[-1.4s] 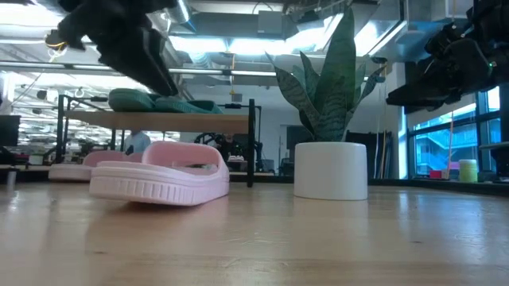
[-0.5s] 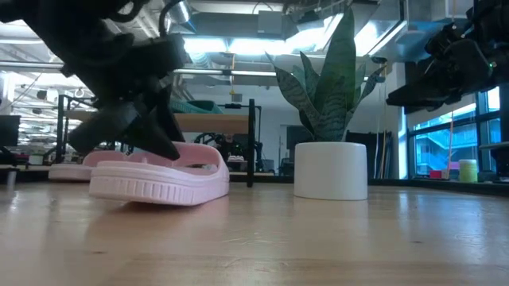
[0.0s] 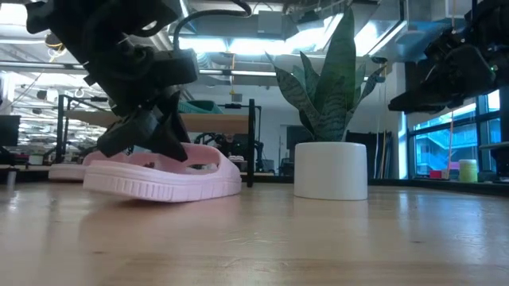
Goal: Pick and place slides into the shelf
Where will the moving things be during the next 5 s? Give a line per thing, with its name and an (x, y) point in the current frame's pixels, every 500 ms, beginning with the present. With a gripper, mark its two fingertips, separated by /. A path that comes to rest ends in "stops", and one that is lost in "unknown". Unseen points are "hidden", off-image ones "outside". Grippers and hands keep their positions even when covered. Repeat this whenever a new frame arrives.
pink slide sandal: (163, 174) (174, 161) (186, 148) (194, 147) (201, 153) (207, 159) (210, 163) (210, 167) (209, 170) stops
robot's left gripper: (189, 146)/(186, 159) (188, 151)/(185, 163) (193, 143)/(193, 144) (205, 139)/(205, 139) (216, 142)/(216, 142) (206, 153)/(206, 153) (209, 153)/(210, 154) (209, 154)/(210, 156) (207, 155)/(211, 162) (207, 154)/(210, 162) (191, 152)/(194, 158)

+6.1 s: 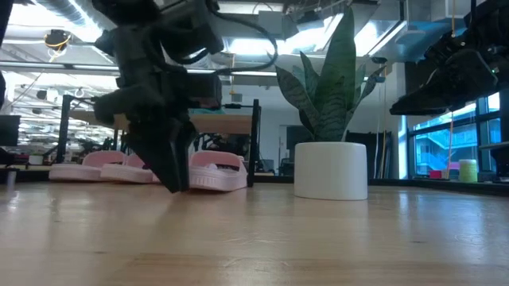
pink slide sandal: (210, 172) (218, 171) (227, 170) stops
robot's left gripper: (185, 190)/(177, 191) (201, 184)/(199, 187) (216, 176)/(218, 178) (216, 177)/(218, 178) (215, 178)/(218, 179) (224, 86)/(220, 77) (176, 48)/(170, 37) (151, 62)/(146, 52) (141, 67)/(135, 58) (140, 75)/(133, 67) (140, 75)/(133, 67)
robot's right gripper: (393, 108)/(390, 112) (395, 112)/(392, 116) (395, 112)/(392, 116) (395, 112)/(392, 116) (395, 112)/(392, 116) (394, 111)/(392, 115) (391, 103)/(388, 107) (389, 96)/(386, 100) (388, 94)/(386, 99) (385, 84)/(383, 90) (385, 77)/(384, 83)

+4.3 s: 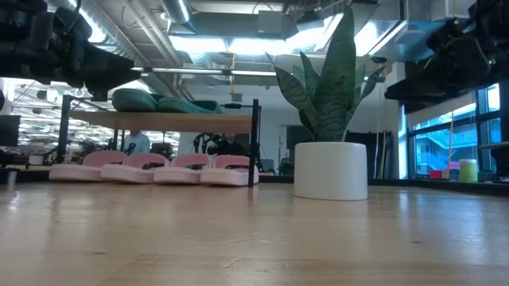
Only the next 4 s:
robot's right gripper: (388, 92)/(385, 97) (384, 83)/(381, 89) (390, 83)/(391, 87) stops

